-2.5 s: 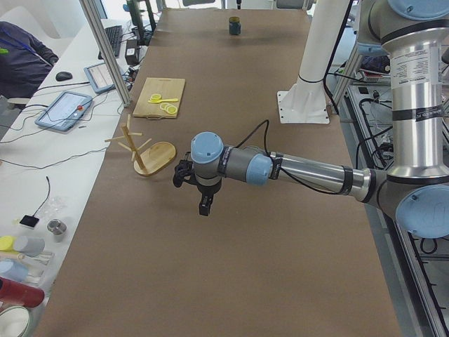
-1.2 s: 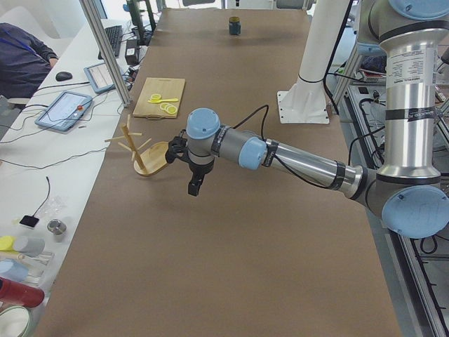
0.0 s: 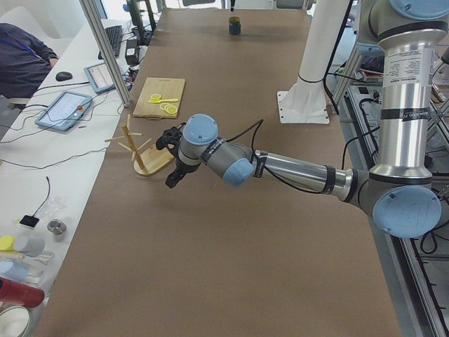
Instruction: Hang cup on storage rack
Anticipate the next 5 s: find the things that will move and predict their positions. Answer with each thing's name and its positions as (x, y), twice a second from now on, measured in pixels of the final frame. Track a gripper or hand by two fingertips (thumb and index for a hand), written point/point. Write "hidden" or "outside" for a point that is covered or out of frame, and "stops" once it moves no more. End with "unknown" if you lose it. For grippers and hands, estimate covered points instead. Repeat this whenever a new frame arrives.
dark teal cup with yellow interior: (234, 26) (234, 26) (234, 26) (234, 26) (230, 26) (224, 25) (215, 35) (205, 47) (203, 65) (202, 84) (203, 94)
robot's right gripper: (231, 13)/(231, 8) (232, 16)/(233, 11) (232, 21)/(232, 16) (232, 22)/(232, 20) (231, 21)/(231, 21) (225, 21)/(225, 21) (215, 28)/(215, 28) (208, 42)/(209, 42) (213, 61)/(213, 61) (209, 81)/(210, 81) (213, 92)/(214, 92)

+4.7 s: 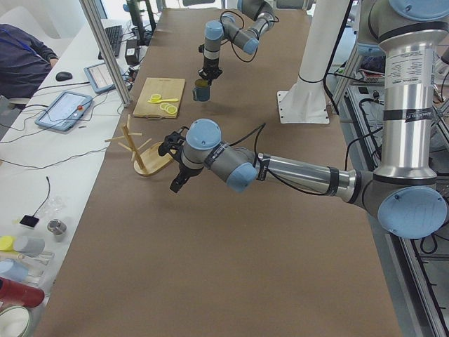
dark teal cup with yellow interior: (201, 91) (205, 96) (208, 101) (210, 105) (210, 105) (210, 105) hidden hidden hidden hidden (210, 105)
robot's left gripper: (177, 188)/(192, 170) (178, 189)/(192, 171) (180, 191)/(194, 173) (180, 191)/(195, 173) (178, 183)/(193, 165) (178, 164)/(195, 150) (180, 148)/(198, 136) (185, 134)/(203, 125) (193, 122)/(210, 117) (188, 124)/(203, 120) (194, 123)/(207, 115)
robot's right gripper: (209, 86)/(210, 86) (215, 95)/(216, 95) (216, 99)/(217, 99) (212, 98)/(218, 97) (198, 86)/(212, 82) (196, 62)/(208, 57) (199, 42)/(206, 35) (207, 24)/(209, 17) (223, 8)/(222, 2) (232, 3)/outside (233, 3)/outside

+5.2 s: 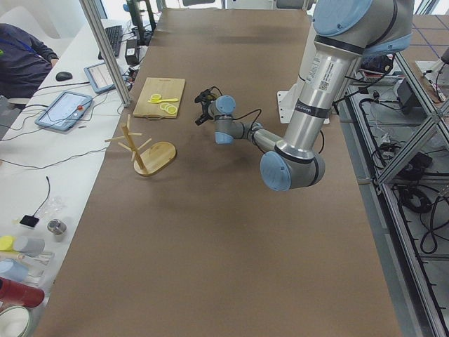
dark teal cup with yellow interior: (210, 105) (210, 105) (210, 105) (210, 105) (210, 105) (210, 105) (210, 105) (210, 104) (210, 103) (209, 100) (207, 94)
robot's left gripper: (198, 121)/(210, 112) (198, 117)/(211, 109) (200, 119)/(212, 112) (200, 117)/(210, 111) (200, 116)/(208, 112) (200, 116)/(207, 112) (200, 115)/(207, 111) (200, 114)/(206, 111) (201, 112)/(205, 110) (201, 111)/(204, 110) (201, 103)/(202, 102)

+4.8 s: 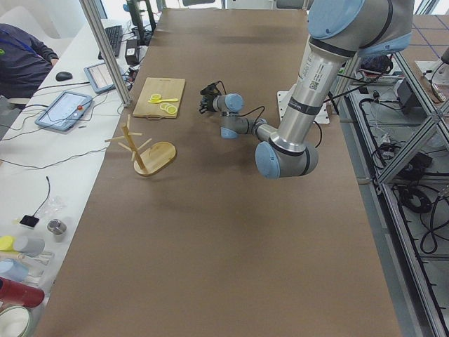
dark teal cup with yellow interior: (209, 98) (204, 87) (197, 77) (174, 80) (155, 85) (141, 93) (127, 101) (127, 109) (128, 116) (130, 120) (130, 121)
robot's left gripper: (201, 106)/(202, 106) (202, 98)/(203, 97) (199, 89)/(199, 89) (181, 87)/(181, 87) (161, 92)/(161, 91) (146, 98)/(145, 98) (138, 105)/(138, 105) (138, 115)/(137, 115) (140, 120)/(139, 120) (143, 125)/(142, 125) (144, 127)/(144, 127)

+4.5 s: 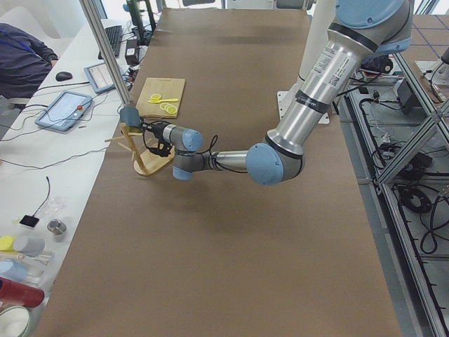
robot's left gripper: (143, 125)/(142, 125) (145, 128)/(144, 127) (149, 129)/(142, 126) (156, 127)/(142, 119) (165, 114)/(151, 105) (186, 107)/(178, 91) (197, 127)/(202, 108) (185, 139)/(198, 125) (164, 152)/(182, 143) (145, 172)/(166, 168) (154, 198)/(174, 189)

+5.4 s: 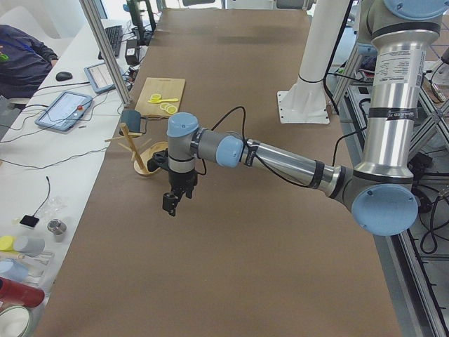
green-handled reacher tool: (2, 56) (9, 51) (16, 45) (22, 41) (24, 44) (26, 46) (25, 46) (21, 41) (17, 36) (16, 34) (16, 32)
hand on the left: outside outside outside (24, 67)/(32, 70) (25, 72)/(32, 76) (26, 77)/(32, 81) (24, 77)/(30, 81) (20, 70)/(26, 73) (15, 63)/(22, 66) (11, 59)/(17, 62) (7, 55)/(13, 58)
hand on the right: (53, 65)/(58, 62) (53, 65)/(58, 62) (53, 65)/(58, 62) (51, 63)/(54, 59) (41, 51)/(39, 47) (30, 40)/(24, 34) (24, 31)/(17, 25) (22, 27)/(16, 18) (20, 22)/(15, 11) stops
robot's left gripper: (174, 215)/(189, 199) (194, 227)/(201, 203) (203, 231)/(209, 207) (207, 233)/(213, 208) (206, 232)/(213, 208) (208, 235)/(214, 211) (213, 245)/(219, 220) (225, 252)/(229, 227) (231, 251)/(234, 225) (223, 241)/(229, 216) (224, 241)/(229, 216)

